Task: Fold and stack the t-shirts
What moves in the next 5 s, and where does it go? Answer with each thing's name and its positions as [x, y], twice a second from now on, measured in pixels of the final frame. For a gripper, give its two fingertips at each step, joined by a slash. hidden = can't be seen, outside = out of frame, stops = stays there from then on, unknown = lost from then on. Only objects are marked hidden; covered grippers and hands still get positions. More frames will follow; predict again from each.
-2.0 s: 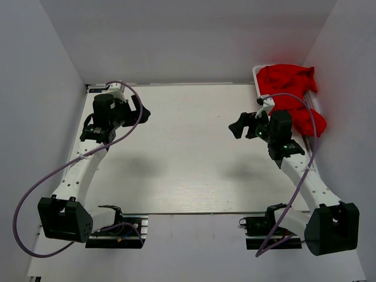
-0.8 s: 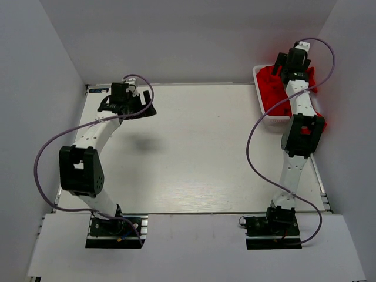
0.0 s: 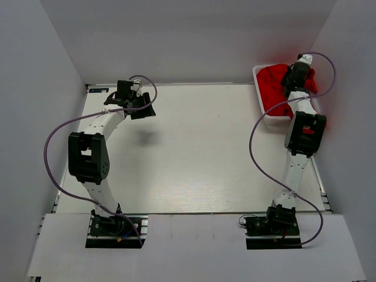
red t-shirt: [286, 91] [286, 91] [291, 84] [289, 90] [281, 102] [279, 102] [278, 102] [285, 84] [262, 85] [224, 116] [204, 139]
robot's left gripper: [145, 116]/[155, 114] [140, 114]/[150, 112] [139, 113]/[149, 112] [139, 116]/[148, 114] [138, 118]/[149, 117] [137, 121]/[150, 119] [137, 121]/[150, 119] [138, 117]/[150, 115] [136, 115]/[149, 113] [132, 118]/[147, 115] [131, 127]/[148, 123]
robot's right gripper: [287, 77]/[287, 77] [307, 58]/[307, 58] [318, 31]/[318, 31] [304, 55]/[304, 55] [275, 94]/[293, 98] [273, 93]/[290, 97] [279, 99]/[279, 99] [295, 39]/[295, 39] [283, 1]/[283, 1] [216, 55]/[216, 55] [198, 134]/[208, 130]

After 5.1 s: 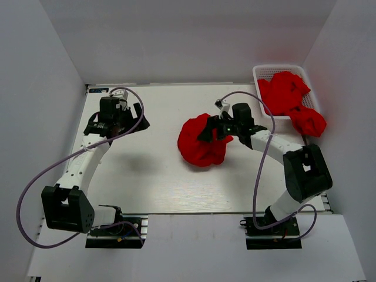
red t-shirt: [203, 141] [203, 141] [203, 141] [203, 141] [204, 141] [202, 127] [195, 92] [190, 98] [185, 147] [185, 152] [185, 152]
robot's left gripper: [131, 128]/[148, 124] [127, 133]/[145, 128] [130, 128]/[147, 125] [169, 146]/[183, 148] [185, 157]/[191, 159] [187, 119]/[187, 119] [178, 63]/[178, 63] [153, 68]/[153, 68] [174, 111]/[184, 117] [165, 113]/[182, 119] [172, 160]/[188, 164]
robot's right gripper: [198, 137]/[208, 133] [228, 110]/[247, 111] [239, 107]/[259, 109] [219, 137]/[236, 136] [221, 143]/[224, 143] [228, 115]/[228, 115] [247, 56]/[247, 56] [269, 58]/[269, 58] [232, 108]/[236, 107] [225, 110]/[243, 109] [227, 124]/[245, 124]

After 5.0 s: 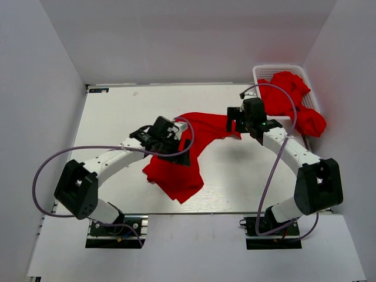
red t-shirt: [185, 152] [185, 152] [185, 152] [185, 151] [185, 148] [189, 128] [201, 111] [212, 119] [205, 132] [195, 132] [192, 126]
robot's left gripper: [175, 161]/[190, 165] [193, 178]/[205, 183] [193, 174]/[193, 174] [183, 156]/[183, 156] [171, 144]/[171, 144] [141, 99]/[141, 99] [117, 65]/[117, 65] [115, 62]/[115, 62] [155, 85]/[155, 85] [152, 85]/[152, 85] [142, 85]/[156, 85]
robot's right gripper: [227, 126]/[245, 125] [230, 132]/[247, 132] [231, 133]/[248, 132] [227, 130]/[240, 126] [231, 129]/[231, 129] [266, 81]/[266, 81] [314, 58]/[314, 58] [340, 62]/[340, 62] [273, 87]/[273, 87] [247, 86]/[247, 86] [228, 86]/[241, 85]

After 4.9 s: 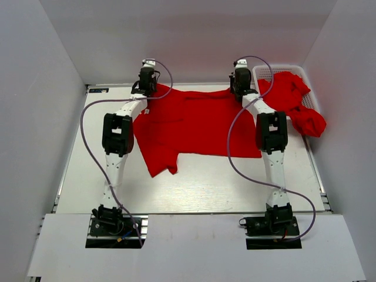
red t-shirt: [192, 126] [192, 126] [192, 126] [192, 126] [192, 126] [193, 125] [195, 123] [202, 114] [196, 106] [208, 109] [188, 147]
robot's left gripper: [147, 85]/[152, 85] [138, 79]/[154, 79] [140, 143]/[157, 139] [149, 175]/[163, 171] [151, 169]/[159, 167] [158, 160]/[158, 160] [161, 153]/[161, 153] [156, 110]/[156, 110] [115, 53]/[115, 53] [53, 51]/[53, 51] [39, 58]/[39, 58]
robot's right gripper: [235, 85]/[237, 85] [225, 71]/[241, 69] [235, 107]/[253, 109] [242, 136]/[259, 142] [248, 146]/[265, 152] [248, 153]/[265, 159] [254, 153]/[254, 153] [265, 114]/[265, 114] [304, 67]/[304, 67] [369, 63]/[369, 63] outside

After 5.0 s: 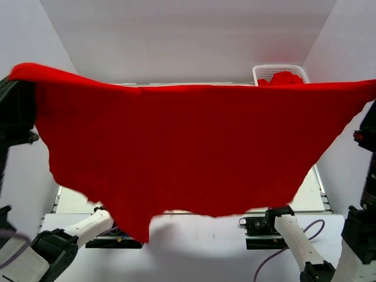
red t-shirt: [187, 145] [201, 171] [190, 155] [191, 140] [191, 137] [190, 145] [190, 148] [190, 148] [190, 148] [189, 147] [182, 138]
robot's left gripper: [32, 60]/[32, 60] [143, 82]/[143, 82] [154, 97]/[154, 97] [152, 85]/[152, 85] [150, 96]/[150, 96] [150, 119]/[150, 119] [152, 127]/[152, 127] [143, 155]/[159, 150] [142, 125]/[153, 122] [144, 125]/[146, 124] [139, 114]/[139, 114]
robot's right gripper: outside [274, 95]/[274, 95] [246, 100]/[246, 100] [243, 80]/[243, 80] [247, 80]/[247, 80] [254, 91]/[254, 91] [257, 98]/[257, 98] [253, 109]/[261, 108] [241, 104]/[257, 102] [229, 109]/[243, 106] [228, 110]/[242, 109]

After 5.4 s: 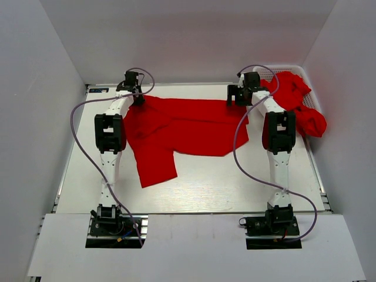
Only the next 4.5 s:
red t-shirt: [177, 131] [176, 130] [176, 130] [176, 130] [176, 130] [176, 130] [176, 130] [177, 129] [181, 126] [183, 121]
robot's left gripper: [136, 104]/[141, 103] [125, 92]/[141, 88] [132, 157]/[149, 150] [137, 186]/[153, 178] [144, 183]/[144, 183] [145, 180]/[145, 180] [145, 180]/[145, 180] [145, 179]/[145, 179] [148, 151]/[148, 151] [153, 115]/[153, 115]
robot's right gripper: [228, 105]/[242, 105] [228, 98]/[243, 96] [233, 123]/[250, 122] [234, 127]/[251, 127] [235, 130]/[252, 129] [225, 134]/[242, 134] [230, 139]/[239, 139] [240, 141]/[240, 141] [241, 144]/[241, 144] [241, 130]/[241, 130]

